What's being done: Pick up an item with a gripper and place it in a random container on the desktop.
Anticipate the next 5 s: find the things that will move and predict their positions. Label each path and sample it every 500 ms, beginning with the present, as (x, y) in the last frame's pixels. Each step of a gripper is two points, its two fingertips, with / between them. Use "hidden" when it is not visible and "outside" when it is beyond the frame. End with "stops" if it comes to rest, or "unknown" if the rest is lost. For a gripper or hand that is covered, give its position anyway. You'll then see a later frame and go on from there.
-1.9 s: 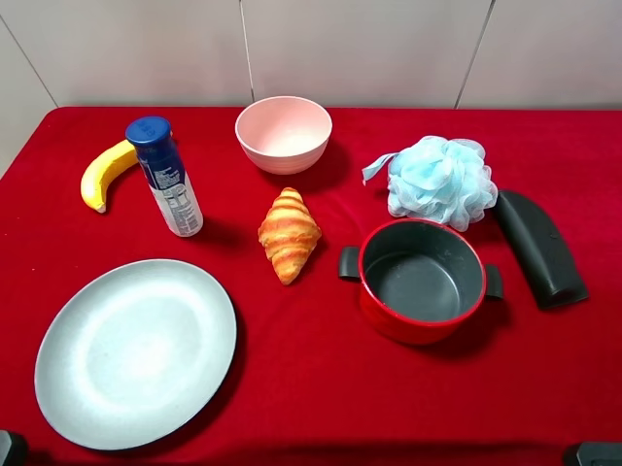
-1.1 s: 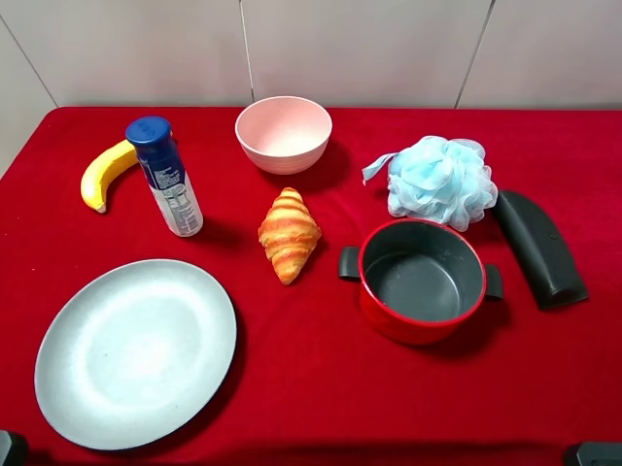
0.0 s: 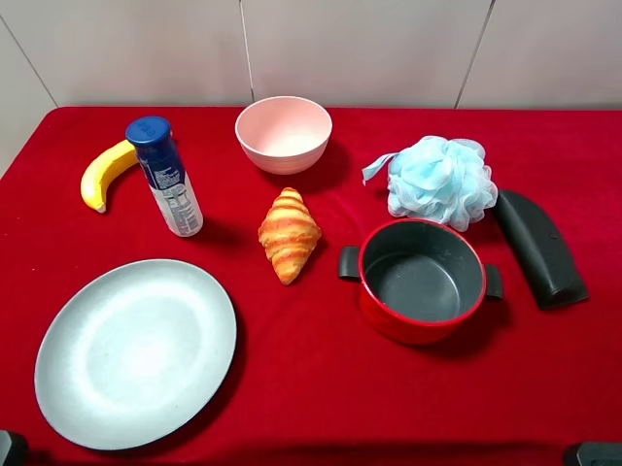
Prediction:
black robot gripper: outside outside outside outside outside (559, 204)/(594, 222) (533, 216)/(560, 230) (518, 233)/(542, 244) (506, 251)/(529, 260) (499, 261)/(519, 268) (496, 259)/(518, 269)

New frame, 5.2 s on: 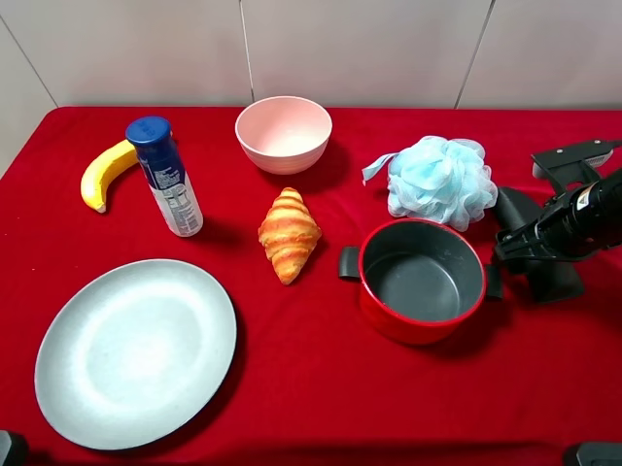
black glasses case: (537, 244) (529, 245) (527, 245) (532, 241) (541, 236) (556, 213) (576, 181) (589, 151) (555, 126) (511, 82) (468, 29)
black robot gripper: (496, 258)/(517, 269) (500, 251)/(518, 259) (501, 251)/(516, 257) (508, 248)/(525, 255) (520, 241)/(540, 250) (542, 221)/(562, 231) (569, 195)/(587, 206) (589, 169)/(605, 183) (563, 156)/(576, 166) (518, 113)/(525, 131) (470, 51)/(467, 86)

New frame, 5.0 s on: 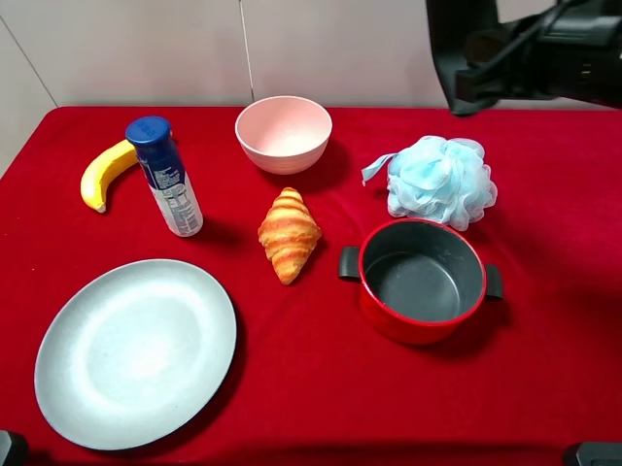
black glasses case: (465, 24) (390, 5) (325, 0) (285, 17) (260, 45) (256, 68) (258, 79) (260, 89) (261, 99) (263, 109) (263, 111)
black robot gripper: (466, 47)/(463, 83) (397, 25)/(393, 64) (333, 18)/(329, 54) (294, 33)/(291, 67) (272, 64)/(269, 95) (272, 91)/(269, 118) (273, 101)/(271, 128) (270, 105)/(270, 130) (266, 108)/(269, 132) (262, 111)/(268, 134) (261, 115)/(271, 138)

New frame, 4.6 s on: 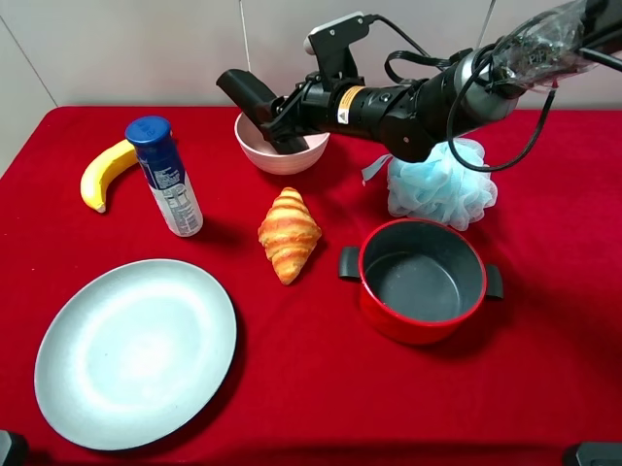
black robot gripper: (261, 112)/(268, 134) (260, 116)/(272, 138) (266, 118)/(282, 141) (295, 115)/(315, 137) (324, 112)/(349, 133) (380, 142)/(410, 162) (438, 197)/(479, 218) (506, 248)/(568, 278) (560, 287)/(618, 326) (585, 290)/(620, 330) outside

